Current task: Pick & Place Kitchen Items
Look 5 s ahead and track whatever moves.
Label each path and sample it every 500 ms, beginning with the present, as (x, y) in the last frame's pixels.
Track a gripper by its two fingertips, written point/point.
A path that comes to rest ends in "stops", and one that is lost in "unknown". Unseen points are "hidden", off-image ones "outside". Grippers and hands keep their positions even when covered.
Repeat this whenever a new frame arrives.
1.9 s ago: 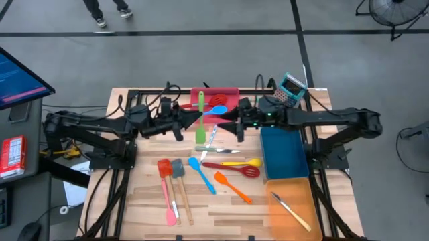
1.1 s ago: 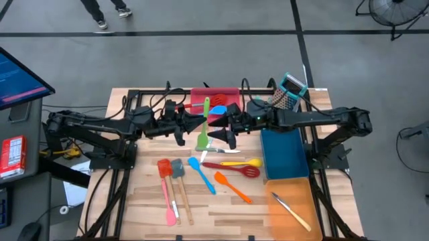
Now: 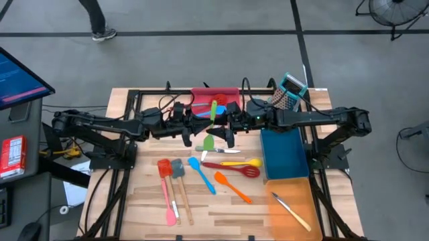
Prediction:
green silicone spatula: (210, 129) (213, 126) (236, 122) (270, 145) (282, 154) (282, 156) stops
robot's left gripper: (213, 122)/(213, 122) (215, 121)/(215, 121) (211, 120)/(211, 124) (194, 115)/(195, 119) (191, 115)/(193, 120) (189, 130)/(191, 136) (173, 156)/(173, 165) (173, 167)/(173, 177) (174, 185)/(168, 195) (176, 193)/(169, 201) (172, 194)/(165, 201)
robot's right gripper: (206, 130)/(208, 122) (208, 129)/(208, 128) (228, 121)/(228, 121) (273, 142)/(273, 142) (284, 152)/(284, 151) (280, 152)/(284, 150) (276, 154)/(284, 149) (275, 156)/(282, 152) stops

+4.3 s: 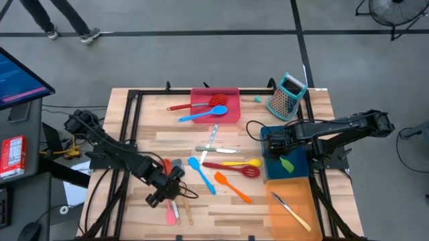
red spatula with wooden handle: (170, 187) (170, 187) (170, 187) (170, 187) (170, 187) (170, 186) (168, 181) (174, 163) (189, 143) (194, 135) (197, 128)
robot's left gripper: (178, 190)/(171, 198) (175, 192)/(167, 200) (174, 192)/(167, 199) (175, 191)/(167, 198) (177, 189)/(170, 195) (174, 191)/(173, 192) (175, 187)/(174, 188) (186, 158)/(186, 160) (192, 138)/(192, 140) (195, 132)/(195, 134) (197, 123)/(197, 125)
robot's right gripper: (272, 156)/(279, 152) (272, 156)/(279, 152) (272, 156)/(279, 152) (272, 156)/(279, 152) (273, 156)/(279, 152) (273, 156)/(279, 152) (271, 156)/(277, 151) (250, 149)/(254, 144) (231, 134)/(234, 126) (219, 119)/(222, 107) (210, 116)/(214, 105)

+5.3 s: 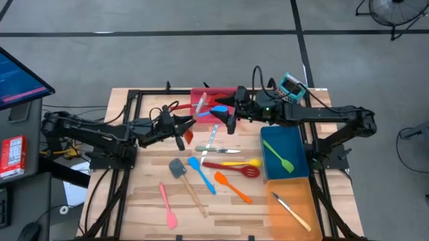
red spatula with wooden handle: (194, 122) (197, 121) (198, 123) (202, 126) (223, 120) (257, 139) (239, 127) (282, 144) (285, 159) (270, 134) (271, 133)
robot's left gripper: (195, 118)/(196, 120) (197, 118)/(198, 120) (198, 120)/(199, 122) (199, 122)/(200, 123) (193, 117)/(194, 120) (180, 109)/(181, 112) (175, 106)/(176, 109) stops
robot's right gripper: (209, 111)/(214, 101) (203, 108)/(208, 98) (202, 106)/(206, 99) (203, 106)/(203, 105) (227, 97)/(227, 97) (256, 110)/(256, 110) (256, 85)/(256, 85) (316, 99)/(316, 99) (311, 123)/(311, 123) (263, 96)/(263, 96) (276, 110)/(276, 110)

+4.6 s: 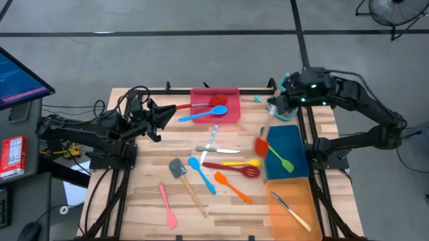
red spatula with wooden handle: (267, 129) (273, 134) (278, 139) (284, 145) (281, 147) (278, 150) stops
robot's left gripper: (175, 106)/(176, 109) (175, 105)/(175, 108) (175, 105)/(176, 108) (176, 106)/(176, 108) (176, 106)/(176, 109) (176, 106)/(176, 108) (182, 119)/(182, 123) (177, 177)/(172, 186) (172, 199)/(164, 207) (174, 202)/(166, 210) (170, 204)/(161, 210)
robot's right gripper: (268, 100)/(268, 100) (277, 111)/(277, 110) (272, 115)/(272, 115) (267, 119)/(267, 119) (264, 125)/(264, 125) (263, 126)/(265, 125) (261, 126)/(266, 121) (261, 121)/(268, 114) (261, 123)/(268, 117) stops

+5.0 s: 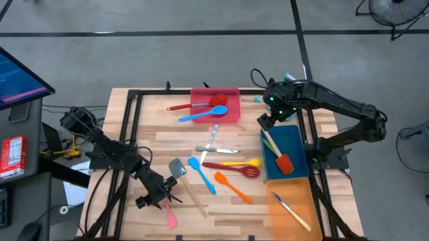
robot's left gripper: (170, 204)/(161, 210) (169, 202)/(162, 207) (168, 206)/(163, 209) (166, 206)/(166, 206) (174, 198)/(174, 198) (170, 191)/(166, 195) (167, 190)/(160, 197) (163, 194)/(161, 196) (165, 195)/(165, 195) (173, 190)/(173, 190) (161, 186)/(159, 191)

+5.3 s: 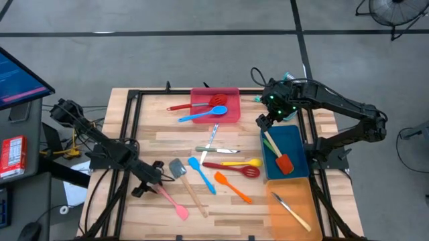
pink silicone spatula: (173, 203) (174, 203) (177, 202) (181, 201) (185, 199) (188, 202) (190, 207) stops
robot's left gripper: (160, 186)/(155, 193) (161, 186)/(159, 190) (164, 188)/(162, 192) (167, 191)/(166, 192) (169, 194)/(168, 195) (175, 195)/(174, 196) (176, 198)/(176, 199) (177, 188)/(177, 189) (176, 191)/(172, 198) (177, 197)/(171, 204) (184, 200)/(180, 207)
robot's right gripper: (258, 125)/(266, 119) (259, 125)/(266, 119) (259, 125)/(266, 119) (259, 125)/(266, 119) (256, 132)/(262, 125) (237, 145)/(239, 135) (231, 156)/(232, 145) (236, 152)/(238, 140) (232, 173)/(232, 160) (228, 182)/(231, 170) (229, 186)/(231, 174)

